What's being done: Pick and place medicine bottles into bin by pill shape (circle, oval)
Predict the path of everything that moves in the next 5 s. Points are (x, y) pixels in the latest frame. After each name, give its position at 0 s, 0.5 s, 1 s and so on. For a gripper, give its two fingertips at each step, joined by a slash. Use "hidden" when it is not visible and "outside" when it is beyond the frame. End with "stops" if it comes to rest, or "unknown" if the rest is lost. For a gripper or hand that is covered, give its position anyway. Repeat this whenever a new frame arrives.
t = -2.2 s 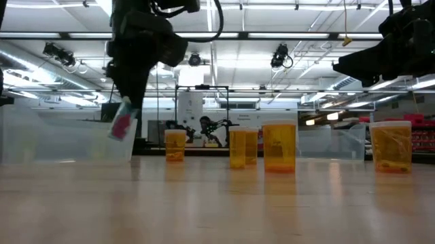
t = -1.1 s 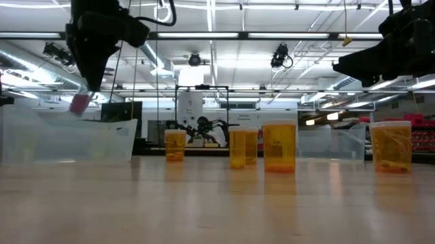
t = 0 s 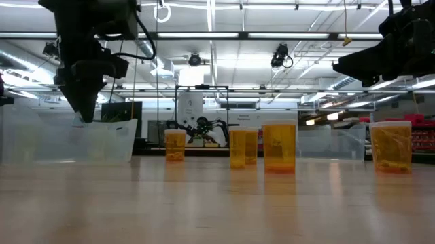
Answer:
clear bottle with red label: (76, 133) (71, 140) (68, 143) stops
robot's left gripper: (85, 121)/(89, 122) (78, 128)/(84, 127) (74, 132)/(82, 130) (67, 129)/(78, 127) (121, 97)/(131, 88) (169, 101)/(177, 94) (204, 122)/(215, 116) (221, 133)/(231, 129) (233, 127)/(242, 126) (239, 130)/(247, 130) (240, 139)/(246, 139)

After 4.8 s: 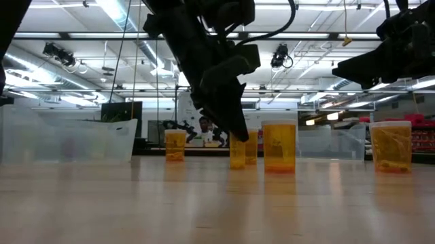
slim amber pill bottle: (237, 148) (234, 134) (217, 119) (179, 102) (142, 86) (116, 85) (108, 107) (100, 130) (96, 140) stops
robot's left gripper: (239, 139)/(246, 140) (243, 135)/(248, 134) (204, 117)/(207, 116) (153, 99)/(153, 101) (141, 62)/(142, 64) (106, 82)/(107, 86) (99, 92)/(103, 94) (100, 117)/(107, 118) (94, 132)/(102, 133) (94, 132)/(103, 133) (102, 121)/(112, 122)

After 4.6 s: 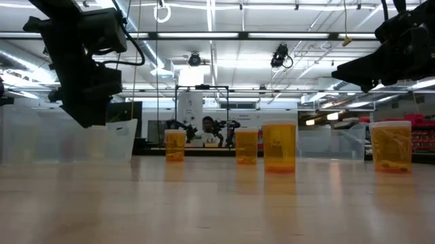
robot's left gripper: (94, 132)/(103, 133) (104, 115)/(114, 116) (113, 88)/(119, 89) (144, 62)/(146, 61) (146, 44)/(146, 44) (132, 34)/(132, 33) (128, 39)/(128, 39) (114, 32)/(114, 32) (115, 41)/(115, 41) (114, 55)/(113, 54) (114, 57)/(113, 56)
robot's right gripper: (340, 71)/(334, 76) (340, 71)/(334, 76) (340, 71)/(334, 76) (340, 71)/(334, 76) (340, 71)/(334, 76) (340, 71)/(334, 76) (340, 71)/(334, 76) (340, 71)/(334, 76) (340, 71)/(334, 76) (335, 46)/(332, 53) (321, 55)/(321, 60)

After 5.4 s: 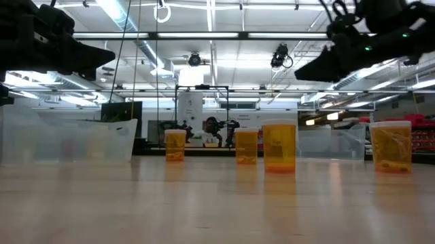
amber pill bottle with white cap: (247, 146) (247, 146) (247, 146) (247, 146) (247, 146) (249, 141) (254, 127) (258, 113) (273, 117) (290, 127) (307, 136)
robot's right gripper: (297, 74)/(298, 77) (263, 95)/(264, 98) (249, 97)/(246, 100) (235, 116)/(231, 115) (239, 131)/(236, 126) (247, 136)/(245, 135) (246, 136)/(244, 135) (256, 108)/(255, 106) (275, 96)/(280, 93) (299, 115)/(306, 110) (305, 131)/(313, 128)

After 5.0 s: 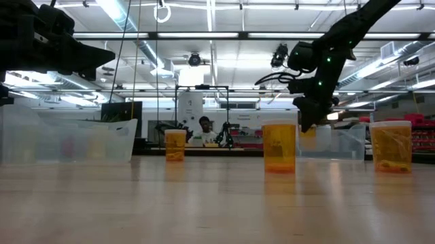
robot's right gripper: (305, 131)/(313, 128) (306, 135)/(313, 133) (303, 134)/(311, 131) (293, 121)/(301, 119) (266, 109)/(271, 108) (217, 107)/(221, 107) (187, 103)/(191, 105) (161, 108)/(165, 108) (162, 116)/(166, 115) (163, 128)/(169, 126) (174, 134)/(178, 133)

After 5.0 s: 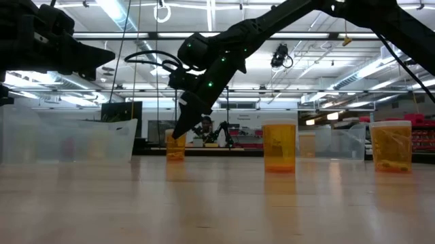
amber pill bottle with white cap: (175, 145) (177, 139) (194, 114) (218, 105) (251, 99) (282, 97) (295, 106) (306, 113) (317, 121) (321, 126) (325, 131)
robot's right gripper: (174, 134)/(178, 133) (176, 127)/(179, 126) (195, 99)/(197, 101) (213, 97)/(214, 100) (255, 84)/(255, 87) (285, 89)/(289, 89) (293, 97)/(299, 96) (304, 103)/(311, 102) (315, 116)/(323, 114) (318, 118)/(327, 116) (318, 119)/(327, 117)

